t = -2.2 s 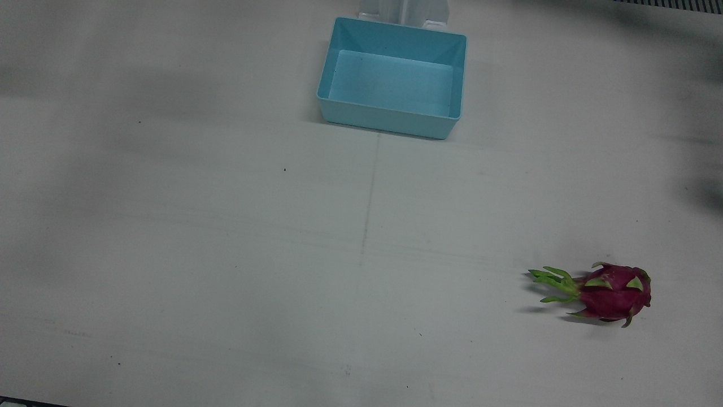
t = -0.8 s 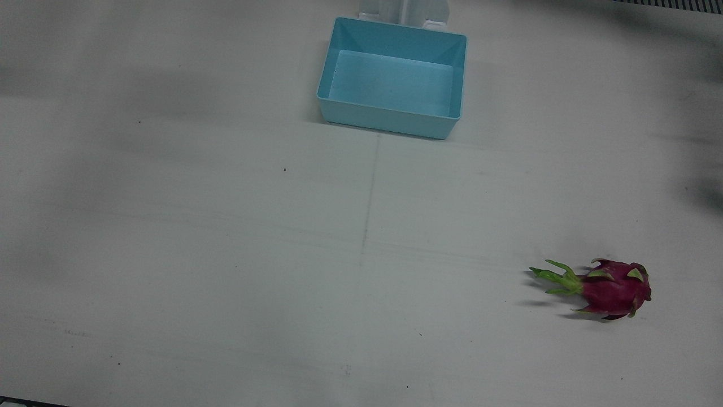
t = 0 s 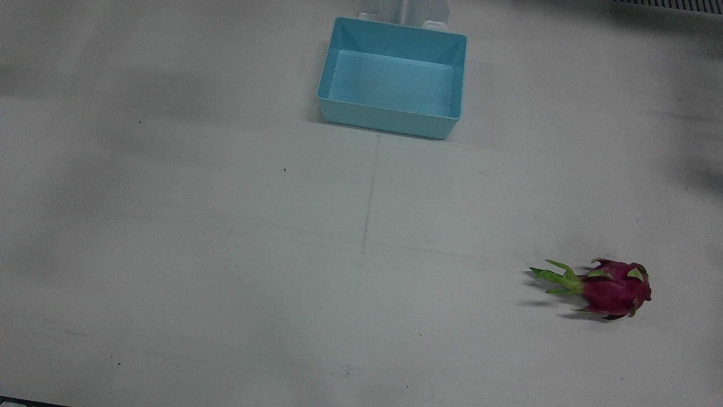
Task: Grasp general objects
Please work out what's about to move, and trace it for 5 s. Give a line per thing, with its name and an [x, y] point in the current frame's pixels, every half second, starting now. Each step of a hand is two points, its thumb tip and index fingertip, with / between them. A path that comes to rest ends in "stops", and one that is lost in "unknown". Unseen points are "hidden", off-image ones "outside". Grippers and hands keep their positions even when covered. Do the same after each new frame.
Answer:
five-fingered robot hand: outside outside outside outside [656, 243]/[626, 285] [637, 250]/[608, 294] [619, 258]/[589, 303] [611, 261]/[582, 305] [613, 261]/[585, 301] [606, 258]/[583, 294] [598, 255]/[579, 287]

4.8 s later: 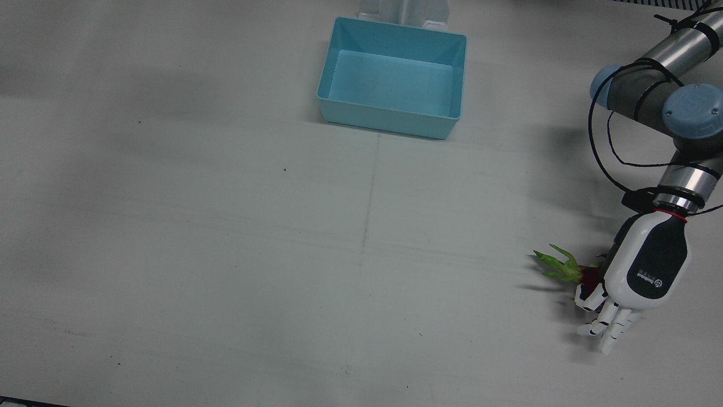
pink dragon fruit: [604, 282] [604, 278] [606, 276] [611, 274] [600, 258] [561, 207] [510, 134] [460, 61] [438, 54] [423, 63] [421, 74]
five-fingered robot hand: [599, 256]/[580, 287] [598, 254]/[578, 287] [599, 254]/[580, 286] [603, 255]/[586, 281] [595, 240]/[579, 261] [562, 189]/[544, 204] [514, 116]/[496, 125] [466, 43]/[448, 46] [452, 19]/[431, 19] [446, 7]/[422, 4] [476, 60]/[449, 52]

